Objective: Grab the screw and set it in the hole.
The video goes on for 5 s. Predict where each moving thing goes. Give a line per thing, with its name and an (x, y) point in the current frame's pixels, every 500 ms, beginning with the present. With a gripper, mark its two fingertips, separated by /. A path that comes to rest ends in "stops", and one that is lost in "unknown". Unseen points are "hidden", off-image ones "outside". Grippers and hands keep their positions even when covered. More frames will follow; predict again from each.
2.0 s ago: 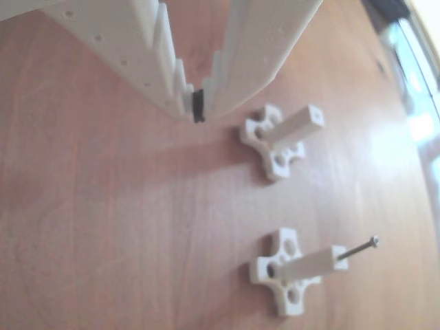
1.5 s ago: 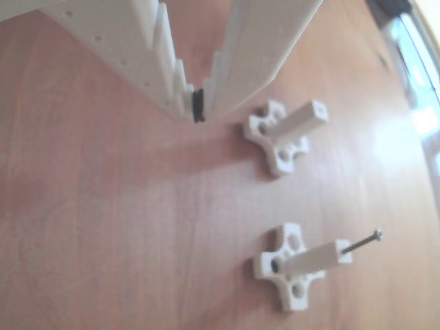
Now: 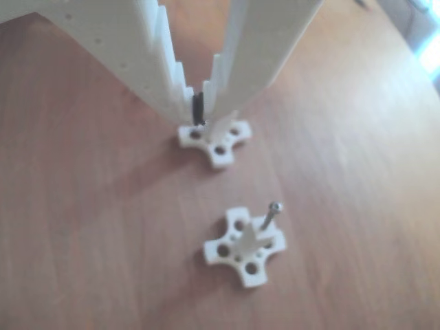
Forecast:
silver screw: (269, 216) (236, 185) (222, 173) (223, 160) (223, 144) (229, 150) (228, 144) (222, 140) (216, 136) (218, 129) (214, 124)
white robot gripper: (196, 124)/(202, 124) (196, 125)/(202, 124) (196, 124)/(213, 124) (197, 124)/(236, 125) (197, 123)/(247, 125) stops

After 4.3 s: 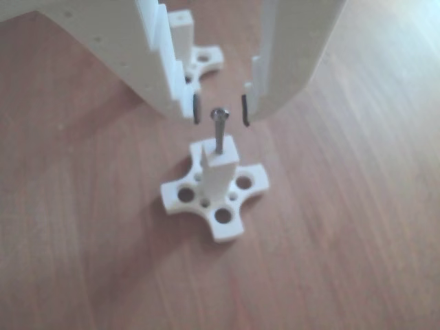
silver screw: (220, 130) (214, 126) (214, 121) (214, 121) (216, 120) (218, 120) (214, 120) (213, 120) (211, 117) (208, 111) (208, 111)
white robot gripper: (197, 123)/(247, 125) (197, 123)/(247, 125) (197, 124)/(247, 126) (197, 124)/(247, 126) (197, 124)/(247, 126) (197, 124)/(247, 125) (197, 124)/(247, 126) (197, 124)/(242, 125) (197, 124)/(236, 125) (197, 124)/(232, 125) (197, 124)/(225, 124)

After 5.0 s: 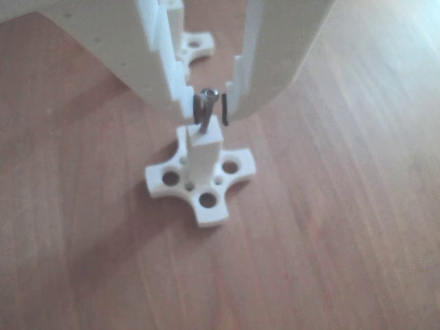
white robot gripper: (197, 124)/(225, 124) (197, 124)/(224, 124) (197, 124)/(217, 124) (197, 124)/(210, 124) stops

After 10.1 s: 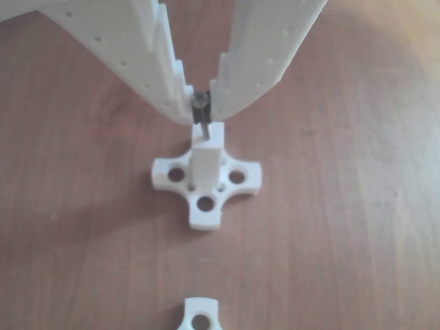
silver screw: (203, 116) (203, 116) (205, 115) (206, 115) (208, 114) (215, 98) (223, 82) (281, 73) (339, 64) (363, 63) (338, 76)
white robot gripper: (197, 123)/(210, 122) (197, 124)/(210, 123) (197, 123)/(224, 124) (197, 123)/(239, 124) (197, 122)/(253, 125) (197, 122)/(278, 124) (197, 122)/(303, 124) (196, 122)/(264, 123) (196, 122)/(225, 122) (196, 122)/(202, 121) (196, 122)/(202, 121)

